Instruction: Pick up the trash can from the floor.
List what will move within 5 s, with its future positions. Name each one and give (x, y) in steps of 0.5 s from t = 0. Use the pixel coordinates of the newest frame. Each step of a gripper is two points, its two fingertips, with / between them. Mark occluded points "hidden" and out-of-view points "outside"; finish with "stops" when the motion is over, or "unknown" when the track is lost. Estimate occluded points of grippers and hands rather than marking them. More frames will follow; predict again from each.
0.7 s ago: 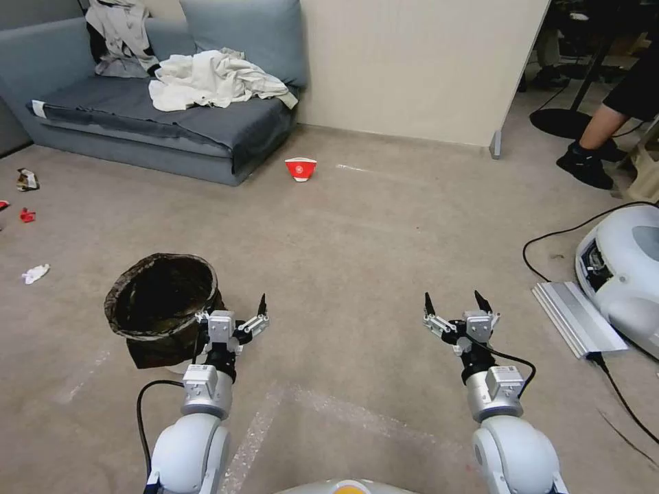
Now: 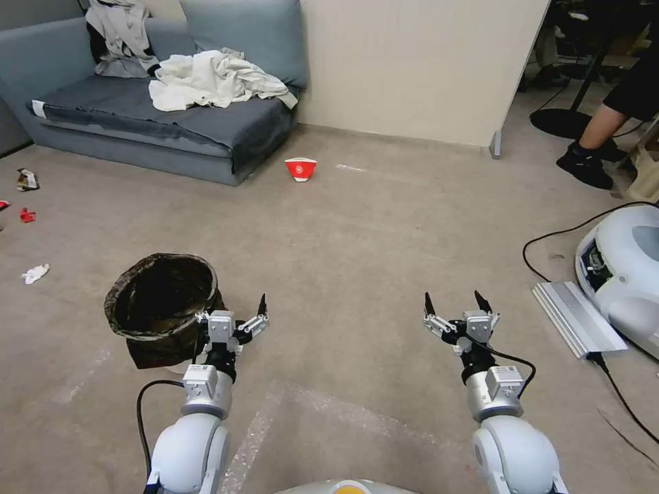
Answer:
trash can with black liner: (168, 312) (168, 312) (168, 312) (183, 306) (199, 299) (227, 294) (252, 291) (256, 312) (252, 326) stops
robot's left gripper: (218, 292)/(265, 294) (206, 291)/(255, 292) (141, 287)/(204, 285) (142, 289)/(205, 287) (137, 290)/(200, 287) (136, 292)/(200, 289) (129, 291)/(195, 286) (123, 293)/(189, 287) (141, 294)/(199, 289) (168, 311)/(216, 306) (189, 311)/(231, 304)
robot's right gripper: (476, 288)/(427, 290) (483, 288)/(432, 288) (503, 288)/(447, 284) (503, 289)/(447, 285) (505, 288)/(448, 283) (504, 287)/(448, 283) (503, 288)/(447, 284) (500, 290)/(445, 286) (496, 294)/(442, 289) (481, 301)/(430, 296) (478, 308)/(428, 303)

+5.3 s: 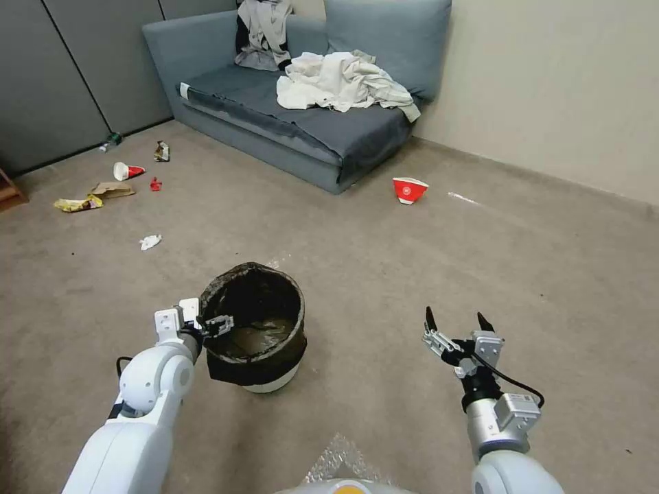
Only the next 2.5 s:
trash can with black liner: (252, 326) (251, 329) (259, 319) (271, 305) (279, 298) (281, 298)
robot's left gripper: (189, 319)/(231, 312) (198, 322)/(221, 317) (210, 316)/(215, 315) (226, 299)/(227, 299) (233, 281)/(235, 281) (234, 284)/(235, 284)

